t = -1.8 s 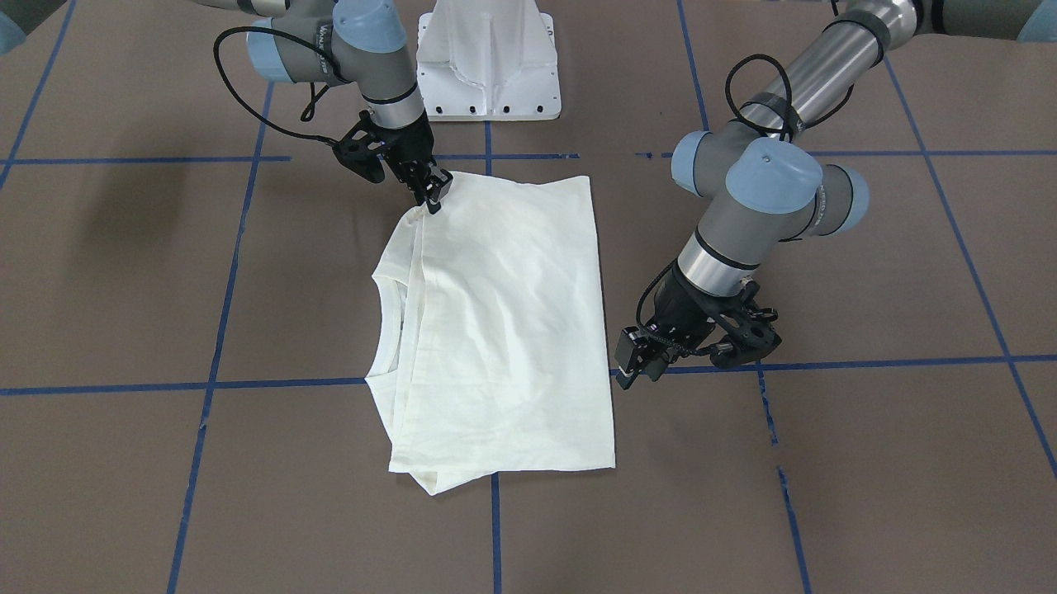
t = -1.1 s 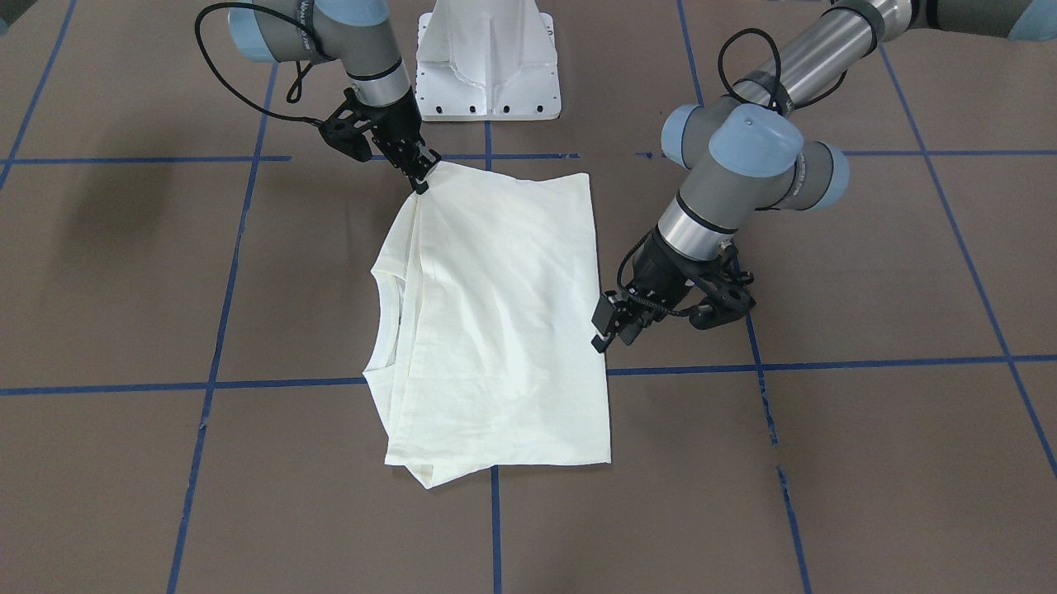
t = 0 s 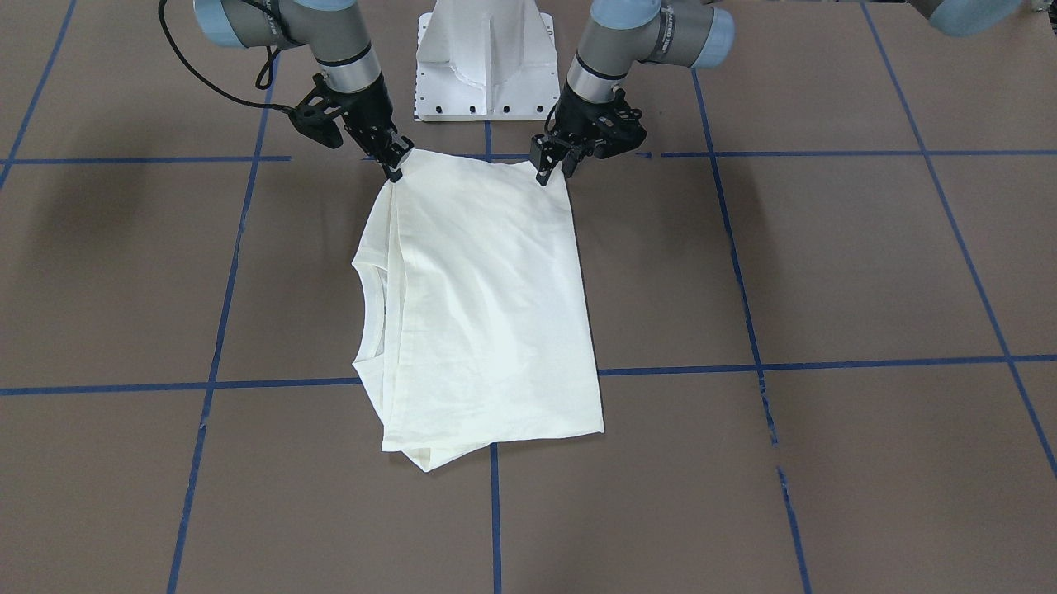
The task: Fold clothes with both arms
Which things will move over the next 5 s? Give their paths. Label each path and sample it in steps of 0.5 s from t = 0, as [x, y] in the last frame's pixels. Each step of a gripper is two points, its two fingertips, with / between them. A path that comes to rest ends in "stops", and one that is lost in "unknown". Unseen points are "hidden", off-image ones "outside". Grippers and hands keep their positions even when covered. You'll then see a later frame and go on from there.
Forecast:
white t-shirt: [479, 307] [479, 306] [479, 304] [480, 303] [482, 301] [484, 300] [488, 311] [491, 327] stops
robot's left gripper: [565, 177]/[541, 185] [566, 172]/[544, 179] [556, 171]/[547, 174] [533, 129]/[532, 129] [523, 92]/[522, 92] [554, 160]/[553, 160] [591, 286]/[590, 286] [675, 408]/[642, 417] [696, 382]/[644, 390] [629, 334]/[578, 331] [573, 301]/[541, 296]
robot's right gripper: [397, 181]/[396, 181] [398, 180]/[397, 180] [399, 179]/[399, 178] [396, 160]/[396, 160] [386, 151]/[386, 150] [393, 217]/[392, 217] [404, 303]/[404, 303] [397, 410]/[373, 400] [338, 420]/[280, 402] [327, 416]/[269, 398] [320, 407]/[263, 391]

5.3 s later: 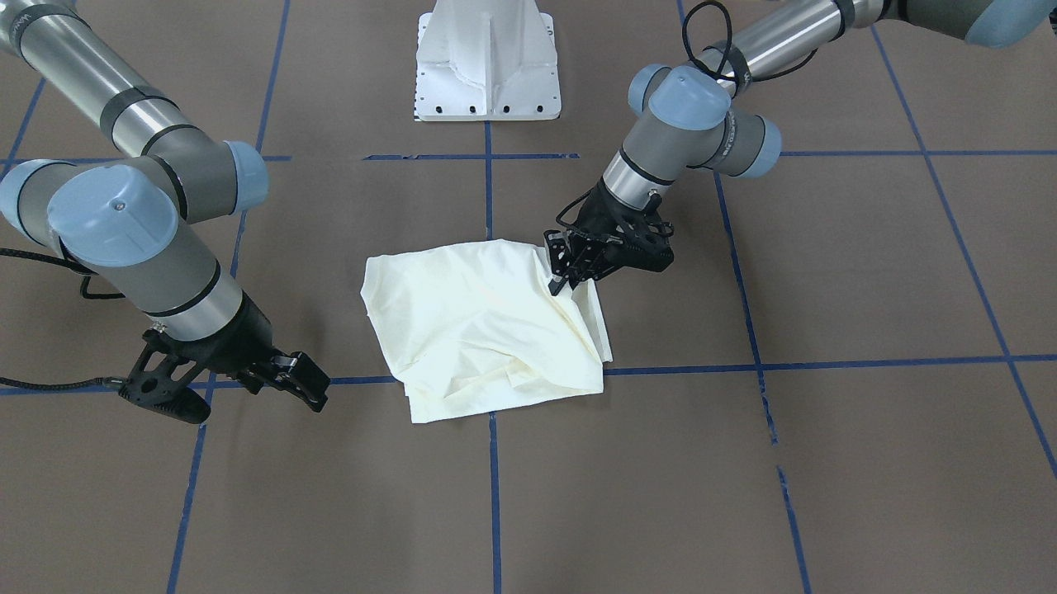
white t-shirt: [489, 327] [492, 309] [494, 293] [494, 281] [494, 269] [494, 262] [494, 259] [494, 256] [494, 253] stops
robot's left gripper: [566, 294]/[550, 292] [567, 256]/[566, 255] [545, 225]/[543, 225] [528, 182]/[524, 181] [543, 158]/[502, 150] [540, 164]/[515, 162] [519, 195]/[519, 195] [511, 176]/[511, 176] [513, 170]/[513, 170] [516, 150]/[516, 150] [555, 180]/[554, 180]
robot's right gripper: [321, 406]/[263, 390] [322, 403]/[265, 387] [319, 403]/[261, 387] [319, 403]/[261, 387] [316, 404]/[258, 387] [315, 399]/[257, 382] [302, 398]/[244, 381] [300, 399]/[242, 381] [300, 399]/[241, 381] [296, 399]/[238, 380] [329, 370]/[272, 354]

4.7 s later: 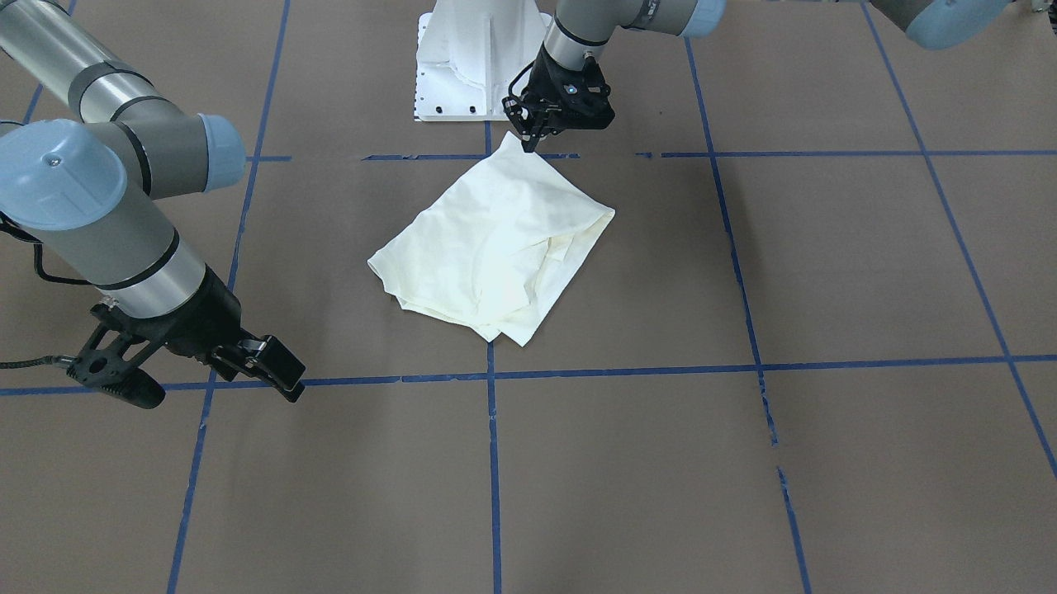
white t-shirt: [496, 248] [496, 247] [496, 246] [496, 246] [496, 246] [478, 234] [458, 219] [439, 206] stops
robot's left gripper: [527, 152]/[527, 152] [580, 202]/[578, 202] [628, 231]/[614, 230] [636, 234]/[615, 234] [637, 234]/[614, 234] [637, 234]/[613, 233] [637, 232]/[612, 232] [640, 230]/[613, 230] [688, 217]/[631, 209] [823, 238]/[756, 220] outside/[988, 257]
robot's right gripper: [298, 395]/[239, 376] [359, 339]/[303, 326] [403, 283]/[353, 269] [407, 274]/[366, 261] [386, 266]/[377, 264] [348, 237]/[346, 236] [349, 177]/[348, 176] [350, 142]/[345, 141] [328, 178]/[295, 167] [187, 258]/[125, 245] outside

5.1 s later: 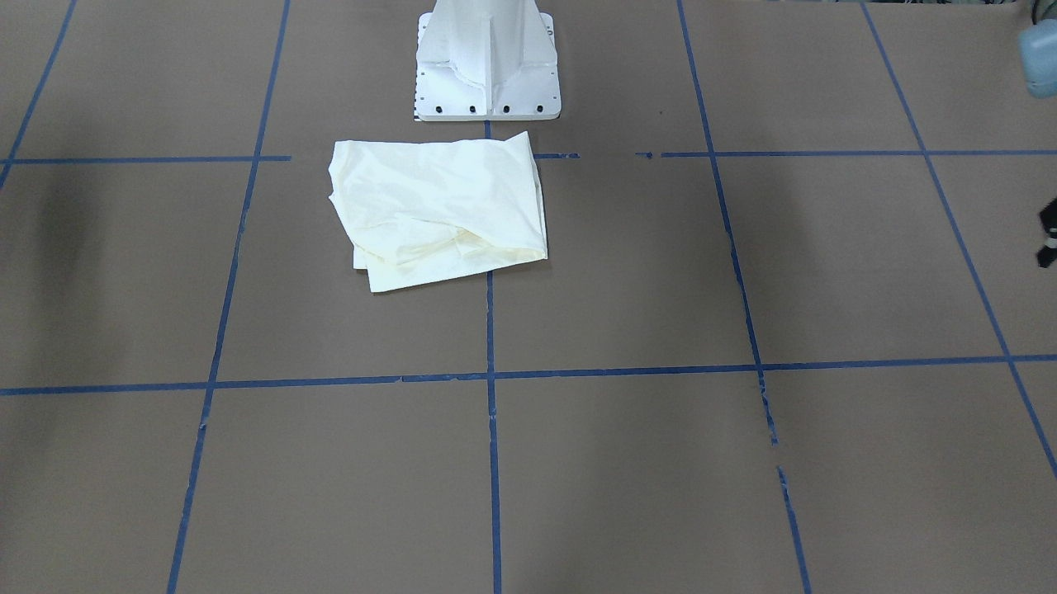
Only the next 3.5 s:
robot's left gripper: outside/[1047, 264] outside outside outside outside outside outside outside

